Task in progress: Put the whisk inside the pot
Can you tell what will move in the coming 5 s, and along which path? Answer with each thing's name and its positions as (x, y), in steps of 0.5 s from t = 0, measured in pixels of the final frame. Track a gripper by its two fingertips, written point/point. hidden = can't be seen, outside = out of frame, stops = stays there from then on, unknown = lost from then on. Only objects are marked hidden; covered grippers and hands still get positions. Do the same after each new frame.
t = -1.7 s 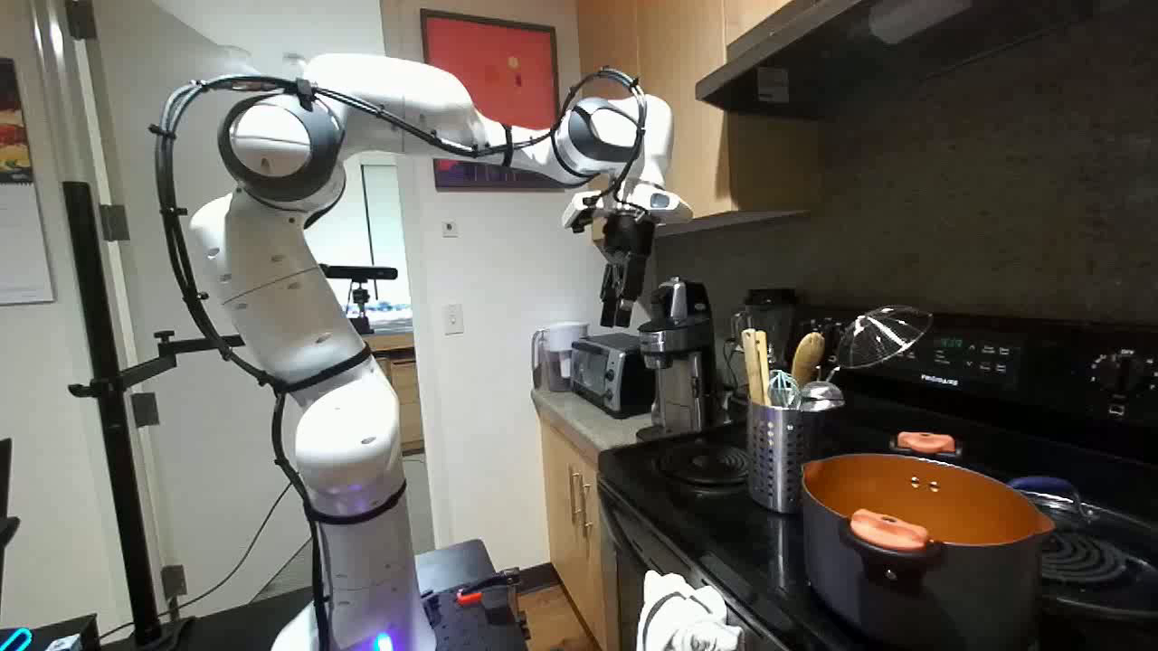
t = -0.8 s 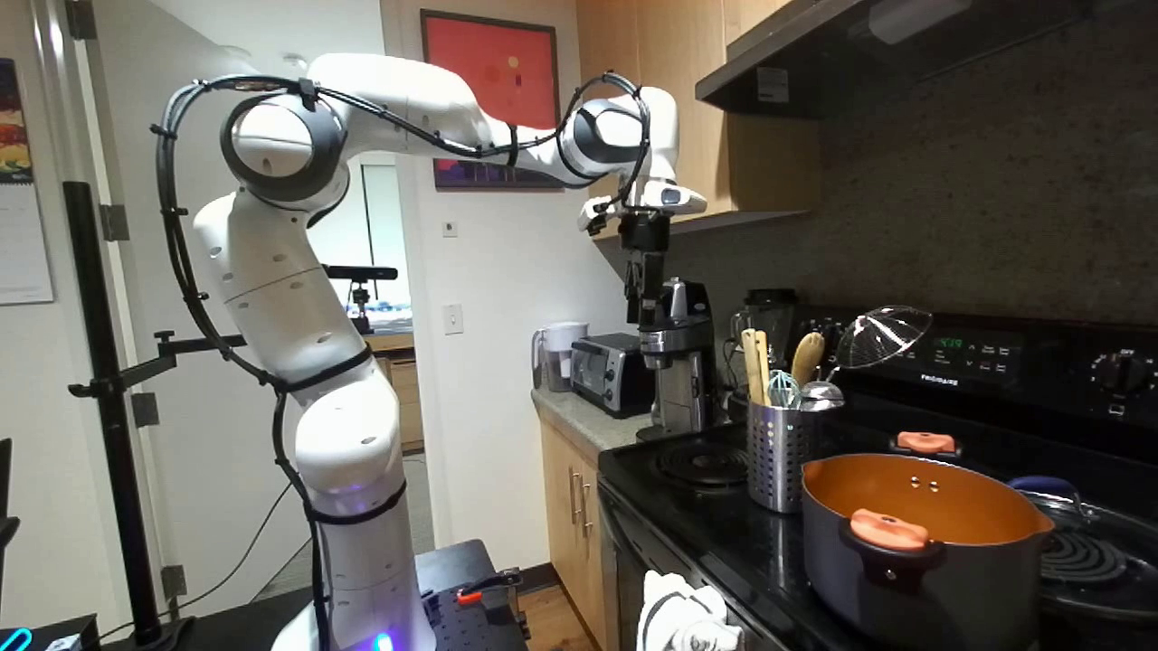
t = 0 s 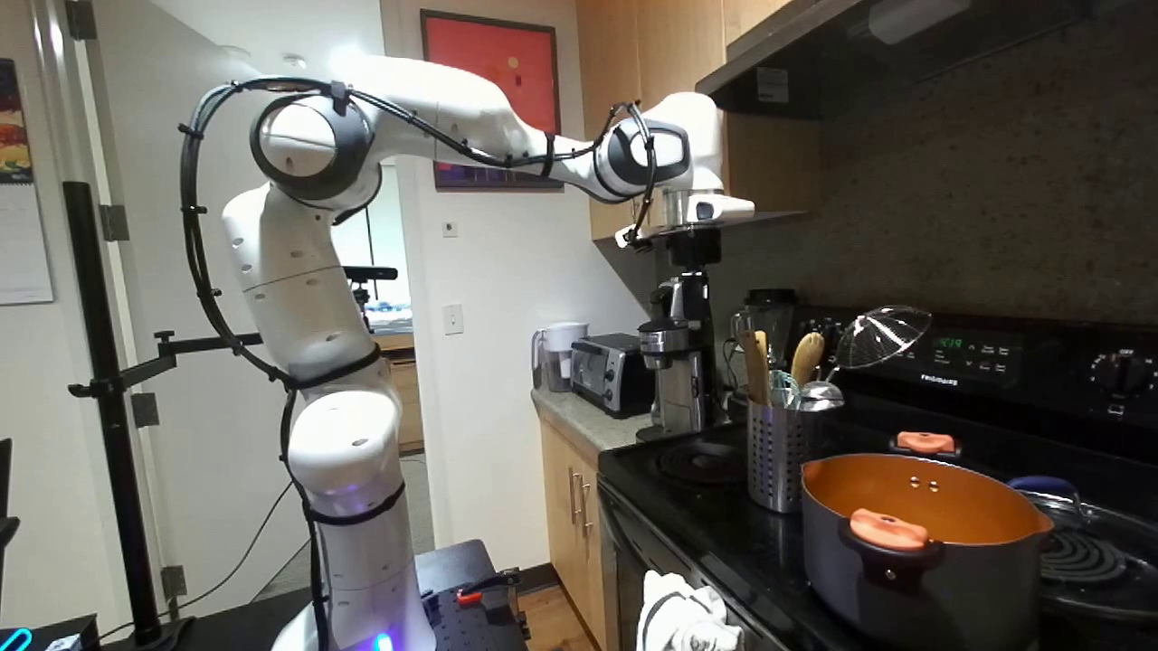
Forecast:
teal whisk with clear handle: (782, 432) (782, 432) (782, 432) (782, 432) (782, 432) (782, 432) (783, 432) (789, 425) (791, 394) (792, 360) (787, 315)
gripper: (699, 344)/(701, 334) (703, 348)/(706, 337) (723, 356)/(725, 343) (755, 381)/(756, 366) (774, 375)/(773, 361) (780, 391)/(777, 376) (780, 392)/(778, 383) (781, 385)/(781, 383) (782, 364)/(782, 362) (777, 321)/(776, 320) (766, 274)/(765, 273)

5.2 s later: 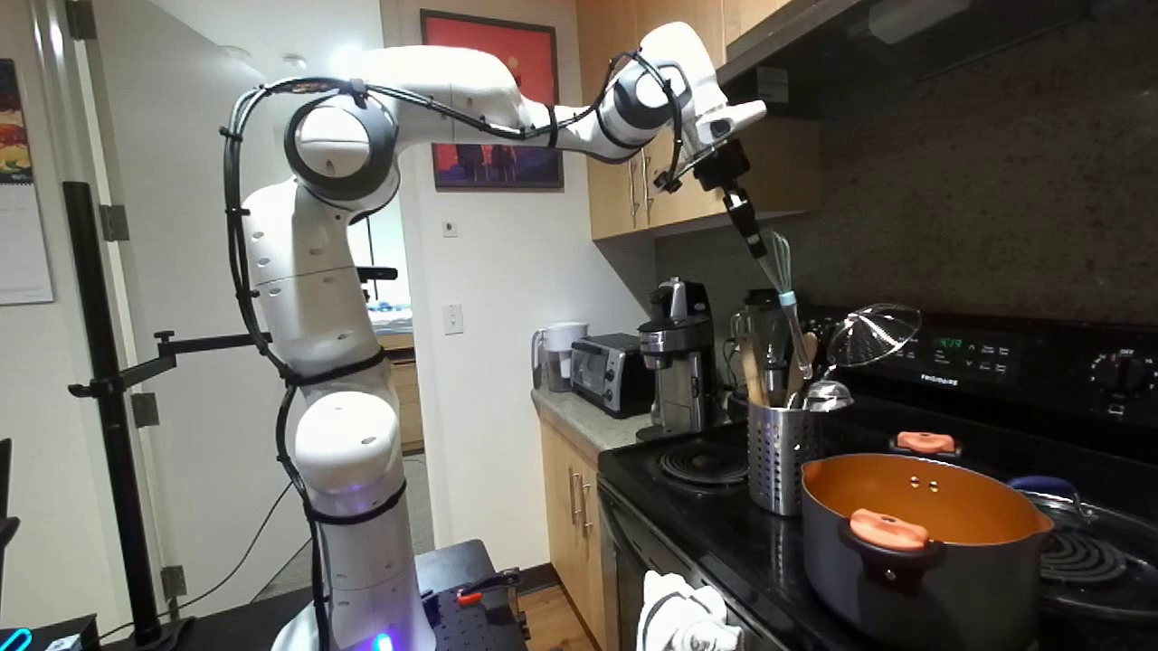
teal whisk with clear handle: (785, 297) (812, 295) (840, 293) (867, 295) (899, 349) (906, 412) (907, 438) (902, 433) (871, 427) (840, 421) (824, 418)
gripper: (762, 255)/(762, 255) (771, 223)/(771, 223) (796, 212)/(797, 211) (816, 240)/(818, 240) (840, 286)/(843, 287) (850, 346)/(853, 347) (851, 364)/(854, 364) (853, 355)/(856, 356) (841, 313)/(843, 313) (821, 331)/(823, 330) (798, 363)/(801, 361)

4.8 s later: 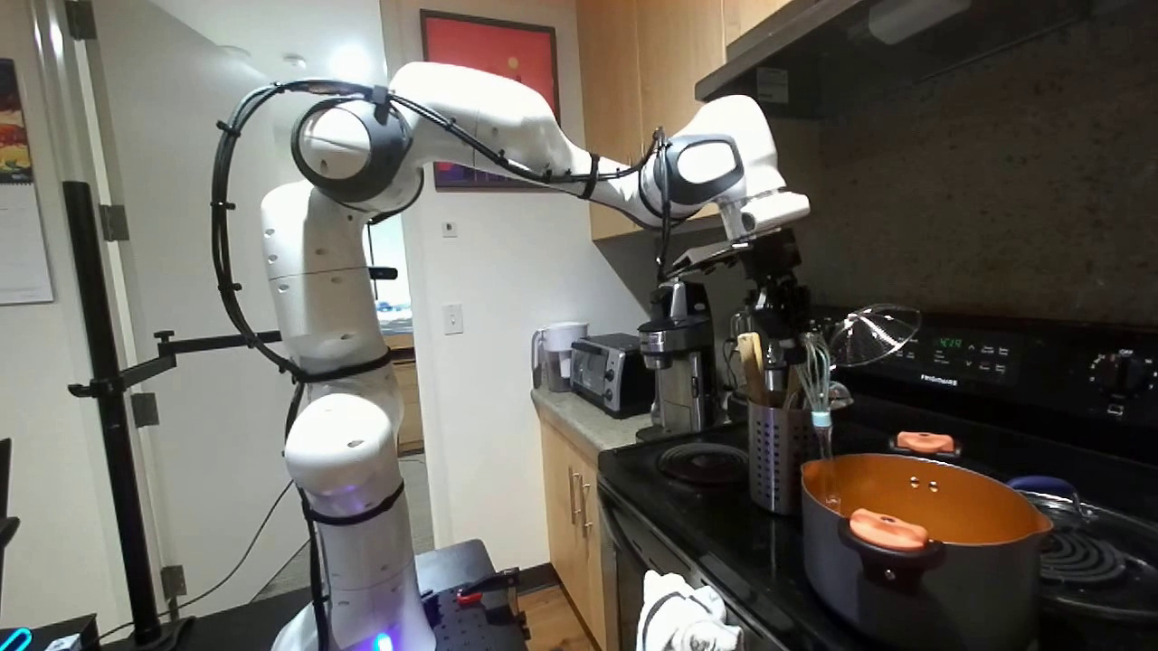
teal whisk with clear handle: (821, 418) (828, 419) (834, 420) (840, 432) (844, 438) (850, 442) (871, 464) (887, 480) (899, 492) (900, 515) (899, 534)
gripper: (800, 360)/(802, 359) (805, 357)/(807, 355) (822, 363)/(825, 361) (832, 373)/(836, 370) (848, 383)/(851, 381) (850, 384)/(854, 382) (874, 412)/(878, 410) (900, 419)/(904, 417) (918, 438)/(923, 437) (929, 453)/(959, 447) (938, 430)/(1004, 413)

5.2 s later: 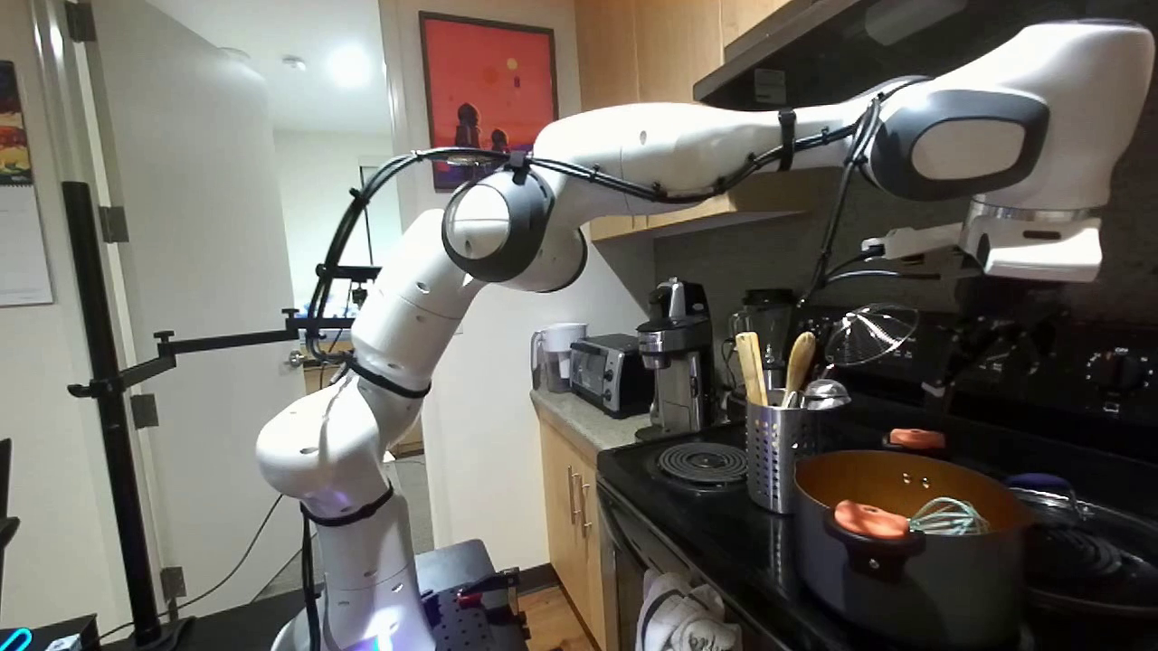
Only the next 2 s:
gripper: (942, 412)/(1008, 393) (930, 347)/(994, 326) (866, 312)/(920, 295) (801, 333)/(843, 318) (773, 378)/(807, 363)

